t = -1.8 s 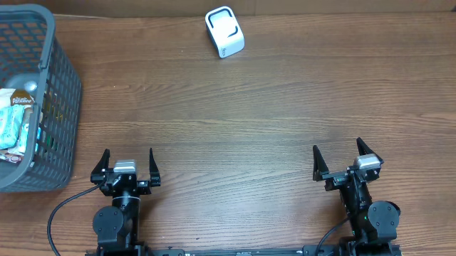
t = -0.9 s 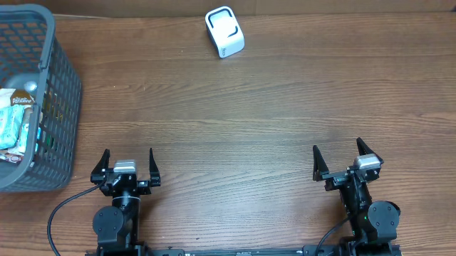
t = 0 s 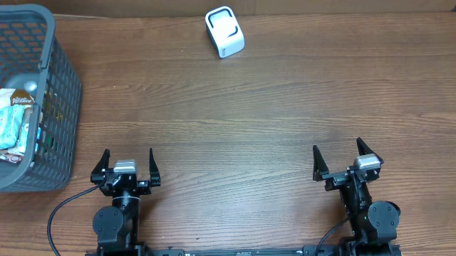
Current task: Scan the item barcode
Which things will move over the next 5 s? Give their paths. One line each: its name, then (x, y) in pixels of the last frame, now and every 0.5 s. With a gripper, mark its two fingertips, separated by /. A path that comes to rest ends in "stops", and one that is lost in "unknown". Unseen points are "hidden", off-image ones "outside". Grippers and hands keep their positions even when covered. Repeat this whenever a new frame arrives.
robot's left gripper: (110, 151)/(149, 149) (110, 151)/(149, 149) (110, 151)/(149, 149) (109, 149)/(149, 148) (15, 164)/(89, 153) outside outside (21, 24)/(77, 21) outside outside/(30, 86) (18, 98)/(51, 88)

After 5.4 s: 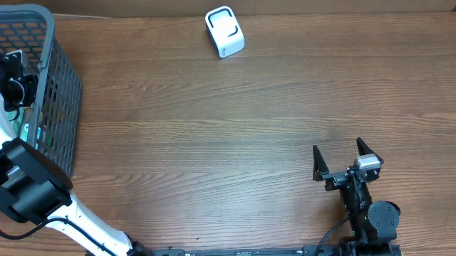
yellow bottle with silver cap: (43, 102) (43, 101) (43, 100) (40, 56) (67, 27) (202, 64) (284, 112) hidden hidden hidden hidden
robot's left gripper: (32, 97)/(59, 89) (37, 93)/(53, 88) (35, 88)/(47, 84) outside (38, 8)/(53, 4) (196, 37)/(210, 37) (290, 92)/(301, 94) (290, 91)/(301, 92) (290, 95)/(301, 95) (281, 102)/(307, 104) (279, 106)/(312, 114)

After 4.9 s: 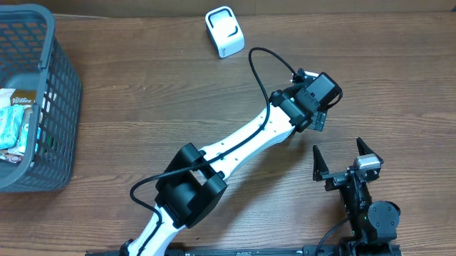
yellow bottle with silver cap: hidden (293, 119) (293, 119) (293, 119) hidden hidden hidden hidden (274, 119) stops
robot's left gripper: (279, 105)/(313, 112) (286, 110)/(304, 115) (284, 111)/(301, 115) (287, 109)/(300, 111) (271, 110)/(283, 110) (254, 95)/(290, 95) (88, 63)/(130, 38) outside outside/(14, 116) (13, 159)/(35, 126) (16, 154)/(38, 122)

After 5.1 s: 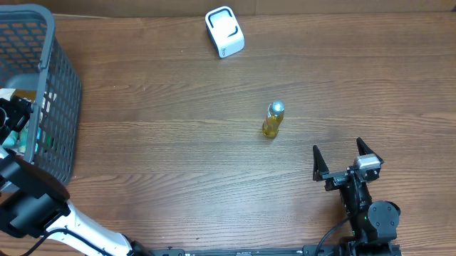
small jar with green lid: (44, 141) (44, 141) (44, 141) (44, 141) (44, 141) (44, 141) hidden hidden (3, 102) hidden hidden
teal tissue pack: (29, 139) (28, 141) (28, 144) (29, 150) hidden (34, 161) hidden hidden (40, 169) stops
robot's left gripper: (17, 152)/(40, 120) (22, 155)/(45, 123) (25, 159)/(49, 128) (19, 158)/(44, 127) (23, 162)/(48, 131) (20, 158)/(44, 127) (31, 162)/(54, 132) (41, 154)/(54, 137) (3, 126)/(19, 106) outside/(16, 49) (156, 80)/(179, 68)

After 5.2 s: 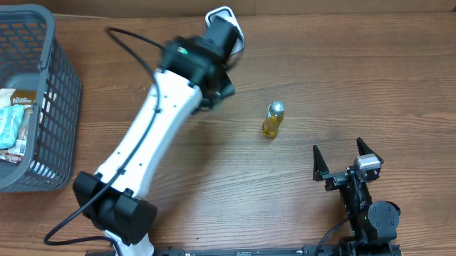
robot's left gripper: (195, 100)/(216, 88) (215, 138)/(230, 125) (213, 146)/(237, 124) (155, 79)/(187, 52) (25, 100)/(56, 62) (5, 168)/(27, 130) (13, 177)/(33, 142) (27, 179)/(45, 149) (41, 175)/(49, 162) (45, 174)/(47, 170) outside

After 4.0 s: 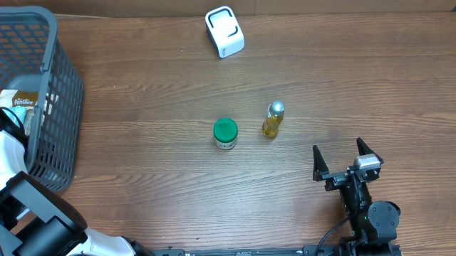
teal tissue pack: hidden hidden hidden (52, 70) (158, 82) (218, 102) (229, 117) (227, 123) (225, 125) stops
robot's left gripper: (41, 175)/(49, 162) (45, 174)/(47, 170) outside (50, 54)/(50, 52) (167, 73)/(168, 72) (224, 97)/(225, 97) (227, 113)/(228, 113) (223, 121)/(226, 119) (219, 123)/(235, 113) (209, 118)/(231, 107) (191, 118)/(217, 110)

